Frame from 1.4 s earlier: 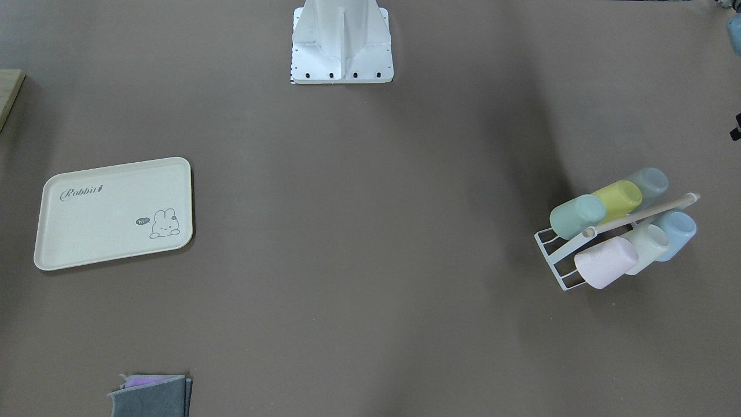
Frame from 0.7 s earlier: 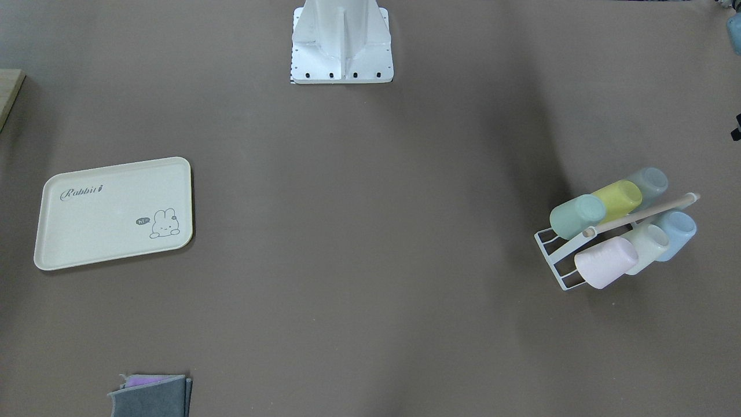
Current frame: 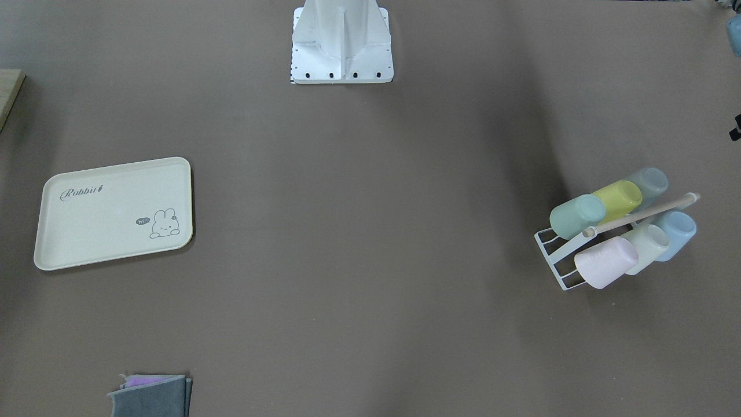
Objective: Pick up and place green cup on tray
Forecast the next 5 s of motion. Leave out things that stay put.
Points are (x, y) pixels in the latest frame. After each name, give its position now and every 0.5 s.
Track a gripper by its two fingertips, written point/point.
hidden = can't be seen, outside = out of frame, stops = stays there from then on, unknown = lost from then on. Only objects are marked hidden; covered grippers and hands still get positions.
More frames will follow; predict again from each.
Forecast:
robot's left gripper: outside/(734, 138) outside/(731, 140) (724, 180)/(670, 167) (647, 195)/(595, 172) (576, 177)/(542, 151) (559, 185)/(546, 151) (552, 203)/(559, 164) (555, 212)/(565, 174) (567, 216)/(577, 180) (567, 222)/(577, 188) (565, 231)/(580, 198)
robot's right gripper: outside outside outside outside outside outside (8, 191)/outside (51, 198)/(13, 209) (56, 207)/(22, 216) (59, 217)/(33, 224) (59, 219)/(37, 225)

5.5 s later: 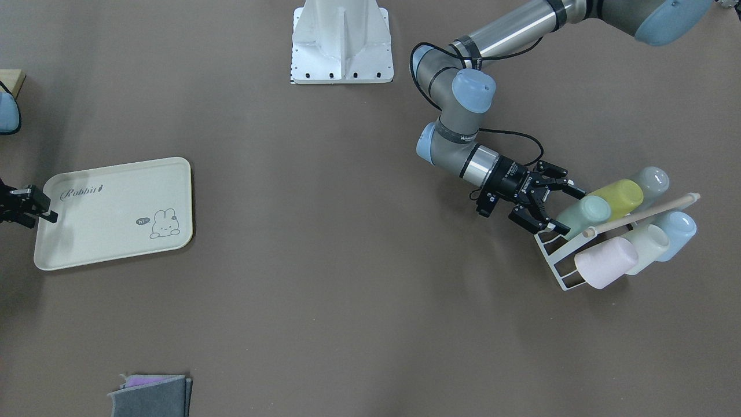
green cup: (584, 215) (582, 215) (580, 215) (579, 214) (580, 214) (583, 210) (589, 190) (584, 161) (536, 168) (489, 176) (443, 190)
white tray with rabbit print: (115, 213) (119, 212) (123, 211) (134, 218) (153, 232) (190, 246) (267, 254) (320, 250) (338, 243) (357, 236) (359, 236)
robot's left gripper: (569, 231)/(584, 198) (574, 231)/(588, 197) (577, 231)/(591, 197) (581, 230)/(595, 197) (585, 229)/(598, 197) (589, 225)/(599, 201) (600, 203)/(610, 178) (604, 165)/(607, 141) (577, 153)/(566, 139) (516, 171)/(490, 168) (447, 180)/(416, 183)
robot's right gripper: (59, 220)/(38, 225) (58, 220)/(40, 224) (56, 221)/(50, 222) (59, 217)/(57, 217) (51, 224)/(50, 224) (117, 248)/(115, 248) (188, 254)/(187, 254) (246, 250)/(245, 250) (280, 241)/(278, 242) (288, 236)/(286, 236) (284, 237)/(269, 239)

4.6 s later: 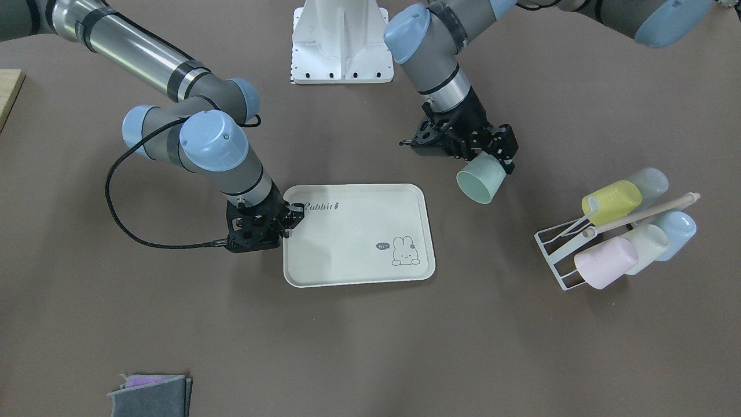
green cup: (483, 177) (437, 192) (392, 207) (356, 218) (352, 216) (353, 218) (357, 222) stops
robot's left gripper: (508, 171)/(482, 170) (438, 181)/(406, 184) (393, 199)/(361, 199) (371, 229)/(340, 230) (369, 226)/(339, 228) (372, 229)/(343, 232) stops
robot's right gripper: (288, 236)/(286, 236) (282, 238)/(262, 241) (208, 242)/(159, 246) (91, 243)/(29, 250) outside outside outside outside outside outside outside

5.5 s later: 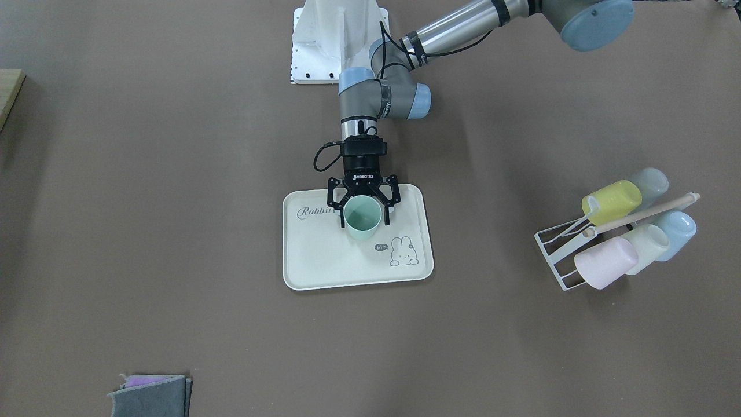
robot's left gripper: (385, 225)/(344, 227) (391, 213)/(349, 212) (392, 192)/(349, 187) (388, 182)/(342, 173) (395, 196)/(348, 183) (442, 231)/(393, 218) (575, 253)/(523, 244) outside/(703, 216) outside outside outside

